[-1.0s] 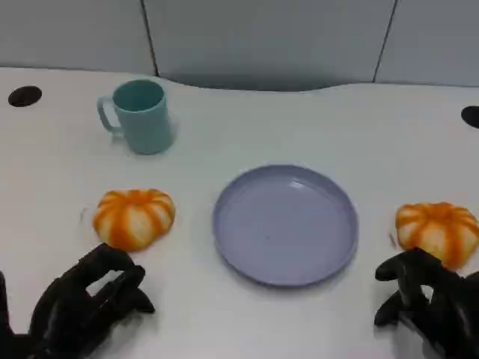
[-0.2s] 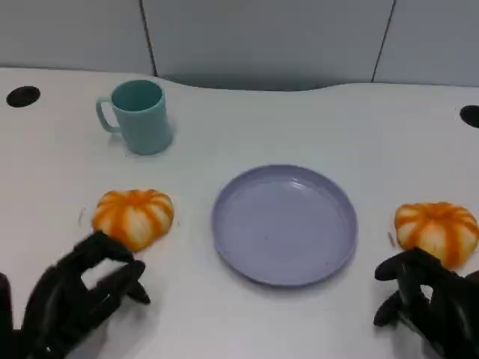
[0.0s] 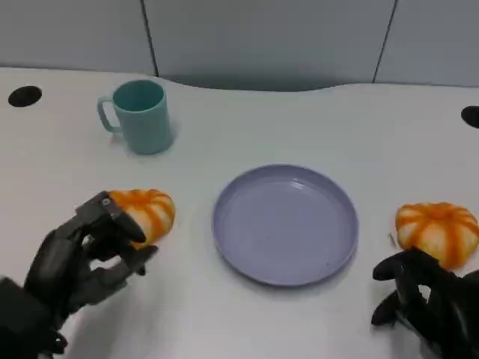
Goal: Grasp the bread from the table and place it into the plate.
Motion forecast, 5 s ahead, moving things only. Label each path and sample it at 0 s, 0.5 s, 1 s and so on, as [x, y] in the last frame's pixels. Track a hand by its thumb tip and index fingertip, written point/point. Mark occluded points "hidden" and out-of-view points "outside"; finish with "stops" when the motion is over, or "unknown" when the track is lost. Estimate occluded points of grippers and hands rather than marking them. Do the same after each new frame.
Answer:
orange striped bread bun: [134, 219] [134, 219] [134, 219] [140, 218] [147, 213] [154, 195] [161, 177] [205, 162] [271, 175] [281, 211] [281, 221]
left black robot hand: [156, 249]/[142, 239] [139, 234]/[163, 181] [123, 233]/[150, 172] [140, 230]/[155, 183] [156, 226]/[159, 189] [167, 213]/[160, 171] [178, 200]/[160, 154] [221, 189]/[203, 138] [274, 197]/[274, 152] [272, 222]/[295, 179] [260, 222]/[293, 161]
right black robot hand: [373, 322]/[375, 275] [368, 318]/[370, 271] [367, 320]/[369, 272] [370, 324]/[372, 276] [373, 327]/[375, 279] [372, 326]/[374, 276] [371, 324]/[373, 274] [369, 322]/[371, 272] [365, 320]/[367, 272] stops

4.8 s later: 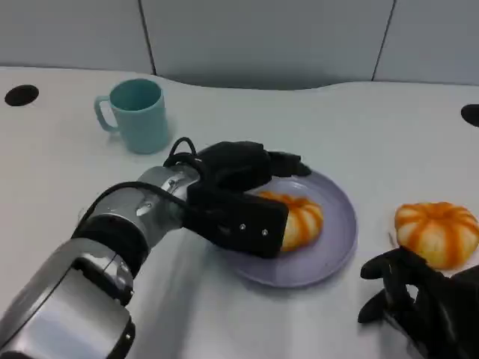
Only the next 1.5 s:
orange striped bread bun: [284, 221] [278, 222] [272, 222] [273, 222]
left black robot hand: [273, 228]/[309, 172] [239, 213]/[269, 144] [174, 196]/[199, 122] [150, 267]/[130, 218]
right black robot hand: [360, 319]/[362, 274] [363, 320]/[366, 273] [370, 320]/[373, 272] [372, 322]/[373, 274]

